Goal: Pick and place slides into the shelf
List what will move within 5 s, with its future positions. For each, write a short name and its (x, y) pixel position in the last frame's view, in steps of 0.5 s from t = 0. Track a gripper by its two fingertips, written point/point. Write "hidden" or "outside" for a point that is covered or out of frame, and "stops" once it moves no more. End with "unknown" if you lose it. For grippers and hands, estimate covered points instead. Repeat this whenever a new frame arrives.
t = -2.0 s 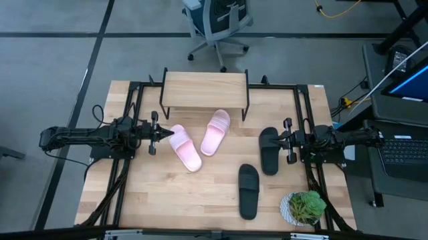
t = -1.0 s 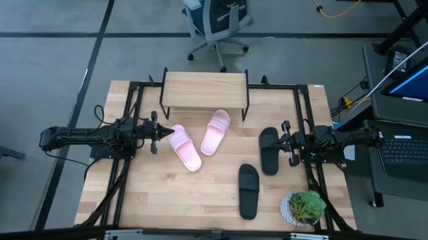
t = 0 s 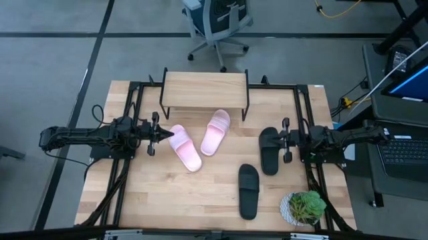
robot's left gripper: (174, 135)/(174, 135) (174, 135)/(174, 135) (174, 133)/(174, 133) (174, 134)/(174, 134) (174, 137)/(174, 137) (173, 140)/(173, 140) (174, 138)/(174, 138) (179, 134)/(179, 134) (183, 138)/(183, 138) (184, 145)/(184, 145) (183, 144)/(183, 145)
robot's right gripper: (266, 139)/(266, 139) (267, 135)/(267, 135) (264, 141)/(264, 141) (260, 145)/(260, 145) (254, 159)/(254, 159) (251, 156)/(251, 156) (249, 145)/(249, 145) (253, 131)/(254, 131) stops

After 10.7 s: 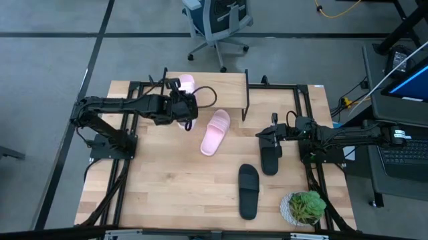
pink slide sandal: (187, 102) (184, 95) (182, 90) (182, 89) (182, 89) (180, 88) (178, 87) stops
robot's left gripper: (184, 91)/(184, 91) (180, 84)/(180, 84) (181, 80)/(181, 80) (181, 80)/(181, 80) (181, 79)/(181, 80) (179, 80)/(179, 80) (177, 78)/(177, 78) (175, 76)/(175, 76) stops

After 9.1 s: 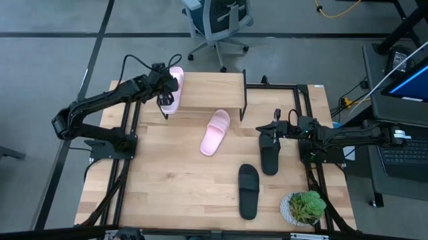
robot's left gripper: (170, 78)/(171, 84) (171, 79)/(172, 85) (172, 80)/(173, 86) (172, 81)/(174, 88) (178, 101)/(179, 104) (190, 123)/(190, 123) (193, 136)/(193, 136) (192, 141)/(192, 141) (192, 141)/(192, 141) (199, 130)/(199, 130) (213, 131)/(213, 131)
robot's right gripper: (256, 128)/(256, 128) (256, 128)/(256, 128) (256, 128)/(256, 128) (256, 129)/(256, 128) (256, 127)/(257, 127) (257, 134)/(257, 133) (252, 140)/(252, 139) (241, 150)/(241, 150) stops

